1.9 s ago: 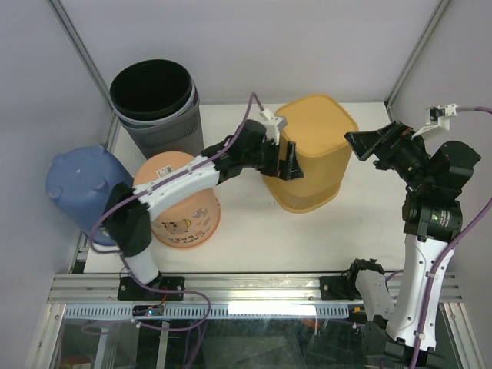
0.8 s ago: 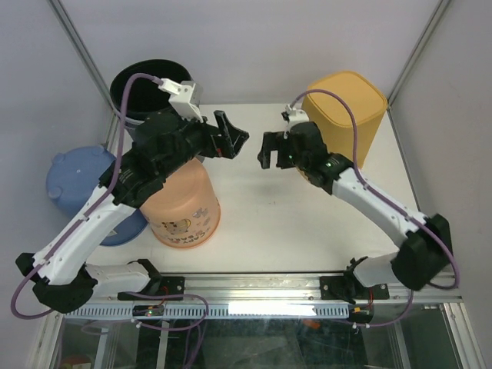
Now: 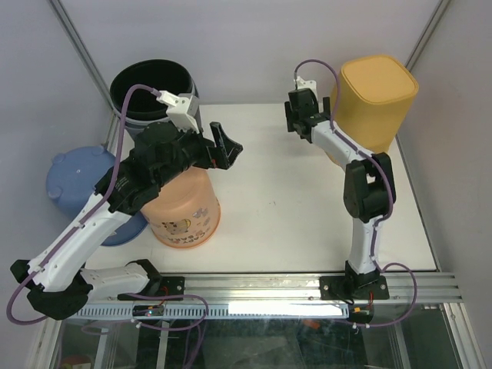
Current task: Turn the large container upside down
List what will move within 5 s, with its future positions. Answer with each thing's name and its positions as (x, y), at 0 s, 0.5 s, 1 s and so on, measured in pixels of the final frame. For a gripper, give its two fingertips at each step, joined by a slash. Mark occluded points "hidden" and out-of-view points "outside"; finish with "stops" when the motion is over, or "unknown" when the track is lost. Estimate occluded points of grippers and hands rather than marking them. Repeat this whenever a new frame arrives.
black bin: (157, 103) (157, 103) (157, 103) (157, 103) (157, 103) (157, 103) (157, 103) (156, 102) (148, 93) (133, 56) (177, 48)
robot's left gripper: (214, 143)/(241, 146) (211, 136)/(240, 139) (213, 139)/(242, 142) (189, 157)/(221, 159) (183, 105)/(216, 102) (175, 84)/(193, 82) (183, 88)/(194, 87) (189, 91)/(192, 91) (184, 78)/(186, 78) (135, 22)/(137, 22) (162, 13)/(163, 14)
robot's right gripper: (300, 123)/(325, 121) (307, 150)/(334, 149) (318, 122)/(342, 128) (283, 147)/(305, 149) (263, 170)/(282, 171) (269, 171)/(290, 172) (271, 172)/(291, 174) (272, 173)/(292, 176) (273, 173)/(293, 176) (272, 173)/(292, 177) (301, 151)/(326, 155)

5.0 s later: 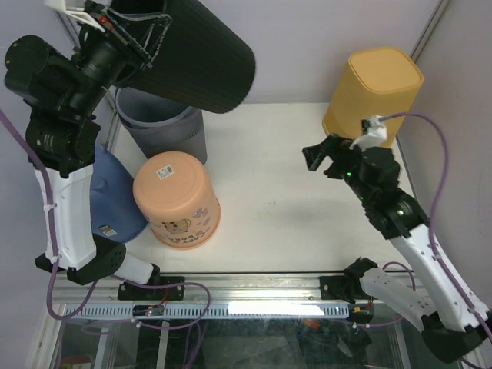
black bin: (181, 48) (276, 138) (280, 165) (290, 183) (289, 183) (299, 185) (310, 195) (300, 205) (307, 203) (314, 201) (337, 188)
robot's left gripper: (167, 14)/(168, 15) (269, 92)/(270, 93) (286, 126)/(287, 126) (276, 134)/(277, 134) (275, 135)/(280, 135) (278, 134)/(283, 133) (293, 165)/(300, 164) (269, 114)/(289, 113) (222, 148)/(246, 160) (242, 186)/(256, 208) (297, 184)/(312, 203)
robot's right gripper: (306, 148)/(331, 153) (370, 139)/(397, 148) (323, 157)/(349, 169) (327, 179)/(338, 199) (330, 188)/(337, 201) (341, 166)/(346, 174) (330, 152)/(334, 159) (330, 142)/(342, 150) (378, 166)/(399, 181) (374, 161)/(397, 176) (383, 143)/(406, 157)

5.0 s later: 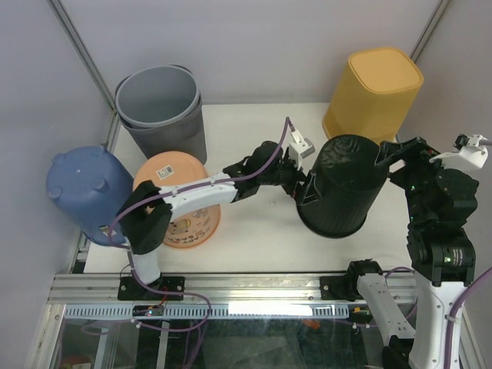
black bin: (342, 185) (376, 178) (376, 178) (378, 178) stops
light gray round bin: (161, 110) (161, 110) (161, 110) (161, 110) (160, 110) (160, 109) (159, 109) (159, 109) (157, 108) (149, 103) (142, 83)
robot's left gripper: (307, 179)/(322, 196) (346, 186)/(358, 206) (275, 127)/(295, 149) (186, 95)/(215, 95) (174, 100)/(203, 100) (180, 100)/(198, 101) (178, 98)/(197, 98) (180, 97)/(195, 97) (179, 99)/(191, 99) (183, 91)/(185, 91) (163, 45)/(165, 45)
robot's right gripper: (385, 141)/(409, 155) (392, 140)/(417, 155) (339, 134)/(360, 137) (293, 166)/(320, 165) (319, 173)/(348, 175) (320, 174)/(348, 176) (318, 176)/(347, 178) (317, 176)/(346, 178) (317, 177)/(345, 179) (317, 176)/(345, 179) (313, 174)/(341, 177)

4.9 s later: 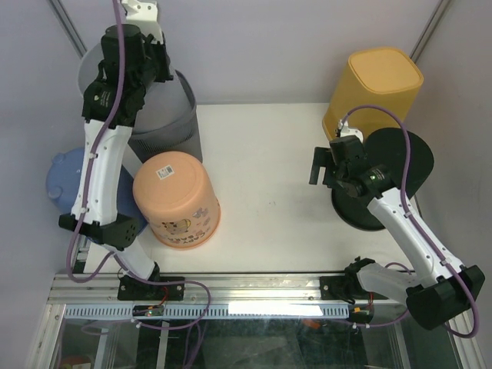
black bin: (382, 178) (382, 178) (382, 178) (383, 178) (393, 175) stops
light gray round bin: (137, 91) (157, 62) (218, 108) (267, 148) (266, 155) (269, 158) (279, 171) (282, 180) (277, 180) (277, 178) (286, 178)
robot's left gripper: (167, 59)/(169, 59) (142, 12)/(145, 12) (223, 39)/(225, 39) (279, 104)/(281, 105) (281, 112)/(283, 112) (262, 105)/(263, 105) (270, 125)/(277, 121) (255, 122)/(274, 124) (240, 128)/(256, 134) (245, 143)/(254, 146) (261, 146)/(270, 150)
robot's right gripper: (314, 176)/(342, 179) (311, 169)/(338, 174) (331, 160)/(360, 166) (333, 164)/(363, 171) (347, 164)/(377, 173) (327, 158)/(354, 165) (326, 168)/(352, 175) (326, 189)/(342, 205) (319, 196)/(321, 201) (321, 196)/(321, 196) (333, 164)/(333, 164)

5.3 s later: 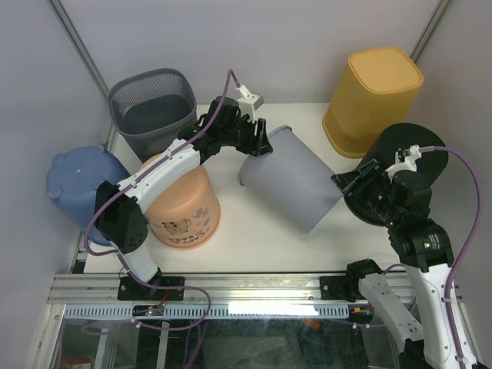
light gray round bin: (291, 178) (298, 173) (307, 168) (307, 167) (307, 164) (306, 161) (306, 156) (306, 145) (306, 135) (306, 129) (300, 113)
robot's left gripper: (261, 146)/(272, 149) (254, 146)/(262, 149) (262, 148)/(266, 149) (264, 147)/(267, 149) (263, 147)/(266, 148) (256, 142)/(259, 144) (255, 147)/(256, 147) (261, 156)/(266, 158) (244, 127)/(265, 134) (171, 96)/(202, 93) (167, 109)/(197, 105)
robot's right gripper: (333, 176)/(342, 183) (324, 199)/(337, 210) (324, 203)/(332, 210) (326, 200)/(333, 206) (324, 194)/(334, 202) (318, 186)/(326, 190) (313, 154)/(319, 155) (288, 146)/(297, 148) (312, 134)/(328, 132) (299, 154)/(315, 157) (286, 125)/(302, 129)

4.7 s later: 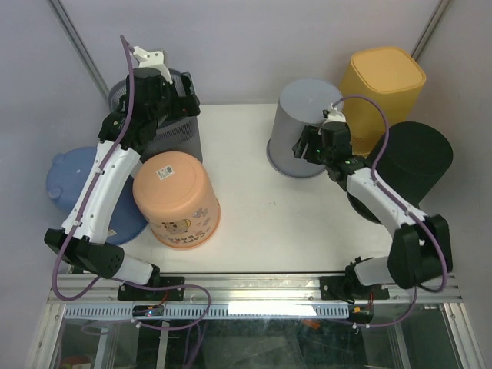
light gray round bin: (305, 128) (297, 102) stops
gray mesh basket: (157, 121) (157, 121) (157, 121) (199, 130) (227, 138) (273, 172) (284, 186) (287, 190) (287, 190) (289, 186) (297, 183)
peach printed bucket: (178, 200) (178, 200) (178, 200) (185, 211) stops
robot's left gripper: (167, 106)/(198, 101) (167, 111)/(197, 107) (178, 118)/(201, 117) (230, 107)/(231, 107) (236, 107)/(237, 107) (255, 140)/(255, 140) (255, 151)/(250, 149) (256, 138)/(251, 139) (251, 128)/(260, 127) (243, 137)/(259, 140) (234, 134)/(252, 137)
robot's right gripper: (295, 147)/(311, 150) (281, 116)/(298, 121) (299, 155)/(317, 159) (326, 165)/(346, 170) (332, 160)/(353, 166) (329, 164)/(353, 176) (331, 200)/(348, 215) (327, 214)/(339, 229) (325, 212)/(332, 223) (330, 211)/(331, 213) (331, 182)/(332, 183)

